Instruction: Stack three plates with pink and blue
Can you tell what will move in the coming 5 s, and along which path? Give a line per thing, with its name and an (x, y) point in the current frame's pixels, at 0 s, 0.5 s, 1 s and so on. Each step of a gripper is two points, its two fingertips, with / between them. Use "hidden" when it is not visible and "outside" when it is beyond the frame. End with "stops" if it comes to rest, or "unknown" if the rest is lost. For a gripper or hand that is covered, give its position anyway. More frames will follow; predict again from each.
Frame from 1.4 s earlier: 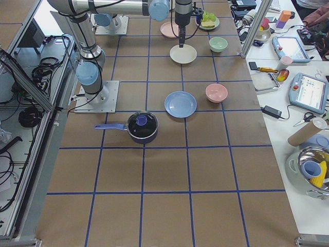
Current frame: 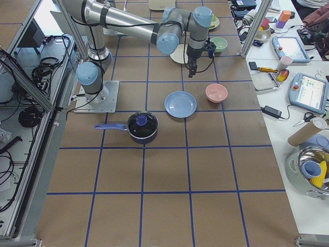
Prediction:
pink plate: hidden hidden (173, 29) (173, 29) (173, 29) (174, 29) (179, 27) (182, 29) (182, 37) (182, 45) (183, 51)
left gripper: (190, 77)/(191, 75) (191, 98)/(192, 95) (192, 118)/(193, 114) (188, 119)/(188, 115) (184, 120)/(184, 116) (181, 120)/(181, 117) (181, 120)/(181, 117) (181, 119)/(181, 117) (182, 118)/(182, 116) (184, 116)/(184, 115) (185, 115)/(185, 113)
right gripper: outside outside outside outside outside (175, 37)/(175, 35) (181, 35)/(181, 33) (185, 36)/(185, 35) (185, 44)/(185, 43) (185, 52)/(185, 51) (186, 55)/(186, 53)

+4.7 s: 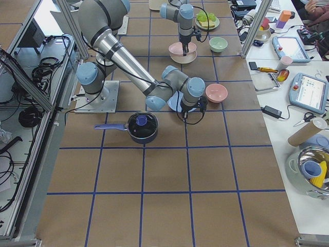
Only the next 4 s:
blue plate: (183, 101) (184, 100) (187, 82) (188, 68) (187, 59) (186, 50) (185, 51) stops
left gripper: (184, 116)/(184, 114) (185, 114)/(185, 112) (187, 95)/(187, 93) (186, 79)/(187, 77) (184, 68)/(185, 67) (182, 58)/(182, 56) (187, 59)/(188, 57) (192, 60)/(193, 57) (195, 60)/(195, 58)
right gripper: (185, 56)/(185, 55) (186, 53)/(186, 51) (183, 31)/(183, 29) (180, 19)/(180, 16) outside outside outside outside outside

